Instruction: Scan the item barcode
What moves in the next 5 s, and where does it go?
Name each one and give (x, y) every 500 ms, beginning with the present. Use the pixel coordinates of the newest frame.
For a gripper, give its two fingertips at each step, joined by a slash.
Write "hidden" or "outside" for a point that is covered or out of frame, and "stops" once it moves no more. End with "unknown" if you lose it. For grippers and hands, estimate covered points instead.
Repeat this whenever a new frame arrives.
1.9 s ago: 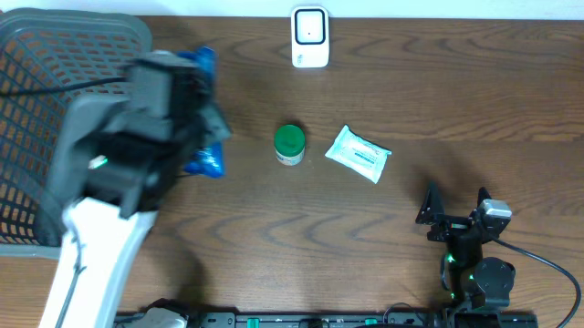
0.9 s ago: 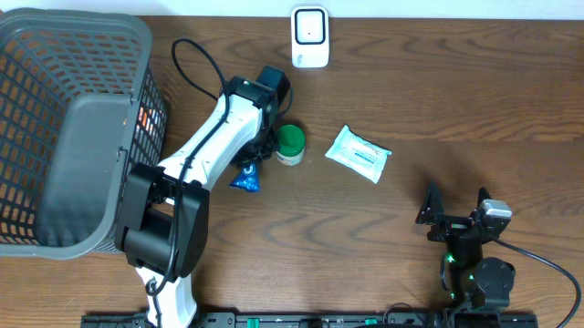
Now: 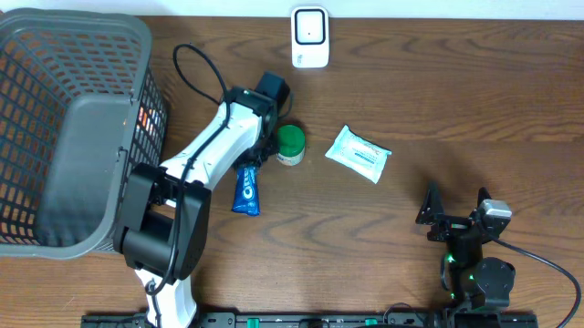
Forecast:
small orange and white packet: (145, 119) (145, 119) hidden (145, 119) (145, 119) (145, 119) (147, 119) hidden hidden (232, 58) hidden
robot's left gripper: (245, 157)/(246, 157) (242, 173)/(244, 173) (166, 86)/(220, 67) (20, 126)/(65, 82) (70, 134)/(102, 97) (107, 135)/(132, 99) (129, 144)/(154, 112) (142, 140)/(150, 130) (103, 111)/(112, 100) (193, 84)/(207, 75) (322, 150)/(335, 145)

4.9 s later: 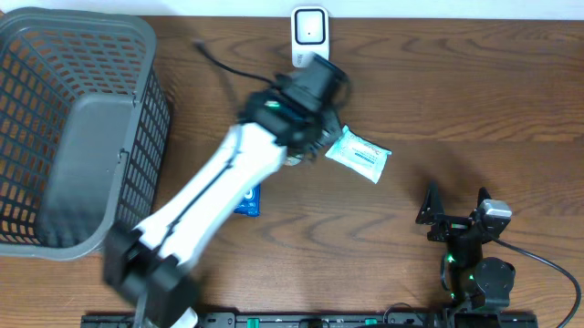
robot's left gripper: (314, 133)/(327, 128) (343, 187)/(353, 179) (348, 188)/(369, 168) (352, 184)/(354, 184) (354, 202)/(355, 201) (355, 208)/(357, 207) (358, 204)/(359, 203) (362, 175)/(364, 175) (339, 173)/(341, 172) (335, 170)/(337, 170) (353, 170)/(357, 169)

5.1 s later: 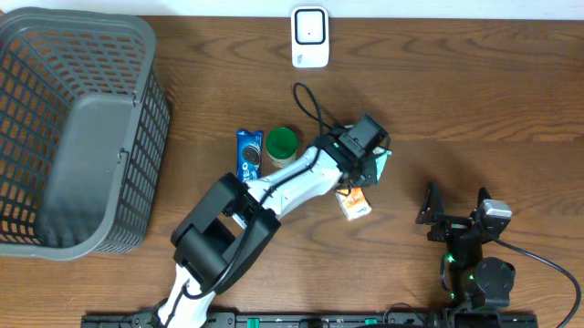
small orange and white packet: (352, 201) (352, 203) (353, 212) (353, 212) (353, 212) (353, 212) (353, 212) (353, 212) (353, 212) (353, 212) (359, 213)
pale teal wipes pack: (359, 154) (359, 154) (359, 154) (359, 154) (359, 154) (359, 154) (357, 157) (356, 163) (354, 169) (342, 175) (314, 209)
robot's left gripper: (357, 174)/(362, 173) (356, 177)/(361, 177) (326, 185)/(329, 184) (308, 155)/(337, 151) (278, 110)/(326, 112) (132, 68)/(191, 41) (59, 91)/(133, 68) (47, 98)/(122, 75) (38, 101)/(112, 75) stops
robot's right gripper: (432, 182)/(479, 188) (432, 182)/(479, 188) (432, 182)/(479, 188) (432, 182)/(479, 188) (424, 183)/(469, 186) (409, 182)/(443, 192) (372, 173)/(407, 171) (347, 167)/(373, 138) (360, 159)/(360, 159) (348, 177)/(348, 177) (339, 183)/(339, 183)

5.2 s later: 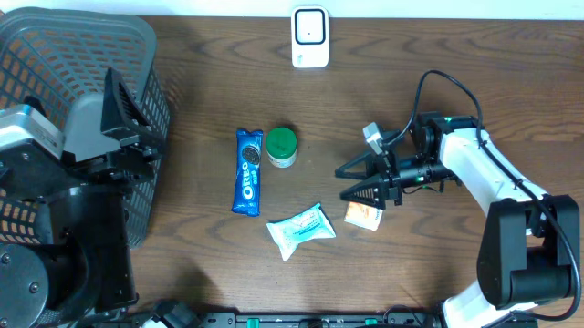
pale teal wipes pack: (300, 231) (300, 231) (300, 231) (311, 182) (324, 121) (337, 60) (331, 12) (318, 22) (383, 33) (546, 119) (582, 170)
robot's left gripper: (37, 101)/(111, 75) (37, 101)/(111, 75) (37, 101)/(111, 74) (37, 101)/(111, 74) (38, 101)/(113, 75) (38, 101)/(113, 75) (44, 105)/(120, 80) (46, 106)/(122, 82) (40, 102)/(115, 75) (33, 99)/(108, 70) (27, 96)/(101, 66)
robot's right gripper: (340, 196)/(336, 176) (313, 239)/(321, 208) (314, 229)/(314, 225) (313, 218)/(313, 218) (311, 125)/(311, 125) (345, 64)/(345, 64) (337, 17)/(337, 17) (333, 26)/(333, 26) (402, 38)/(402, 38) (568, 118)/(568, 118) (582, 180)/outside

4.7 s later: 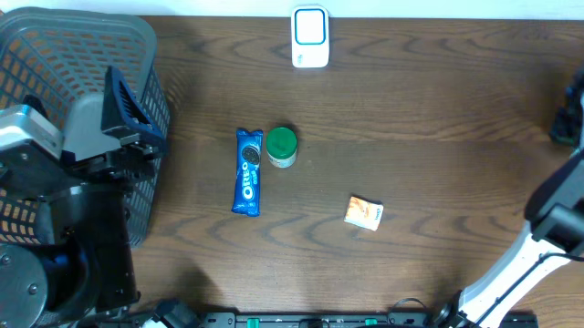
pale teal wipes pack: (582, 149) (582, 185) (579, 198) stops
robot's left gripper: (36, 100)/(111, 73) (13, 95)/(96, 67) outside outside outside (48, 201)/(104, 181) (95, 180)/(148, 168) (111, 174)/(165, 167) (124, 172)/(180, 173) (151, 170)/(202, 179) (176, 164)/(221, 175)
robot's right gripper: outside (567, 174)/outside (549, 93)/outside (545, 74)/outside (527, 102)/outside (473, 110)/(533, 105) (356, 115)/(400, 99) (275, 128)/(322, 120) (280, 129)/(328, 123) (271, 130)/(316, 123) (261, 132)/(304, 126)

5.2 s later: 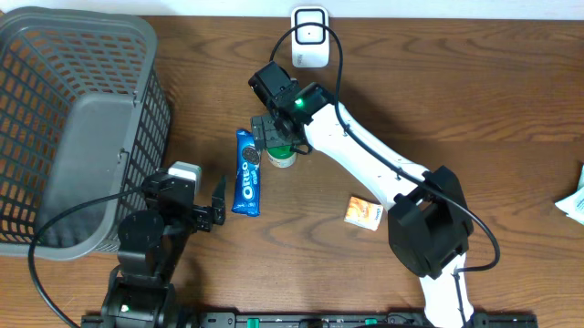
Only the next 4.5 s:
white jar with green lid: (281, 147) (281, 147) (281, 147) (285, 147) hidden (298, 151) stops
robot's left gripper: (175, 163)/(220, 172) (176, 166)/(220, 172) (177, 172)/(220, 176) (177, 180)/(219, 183) (177, 183)/(219, 185) (180, 206)/(220, 209) (180, 218)/(220, 220) (178, 214)/(218, 217) (174, 209)/(216, 212) (179, 217)/(219, 219)
robot's right gripper: (263, 137)/(305, 131) (266, 146)/(308, 139) (271, 159)/(305, 152) (286, 163)/(308, 150) (305, 177)/(326, 146) (282, 152)/(329, 142) (286, 126)/(327, 150) (289, 132)/(328, 155) (282, 134)/(315, 161) (285, 145)/(313, 170)

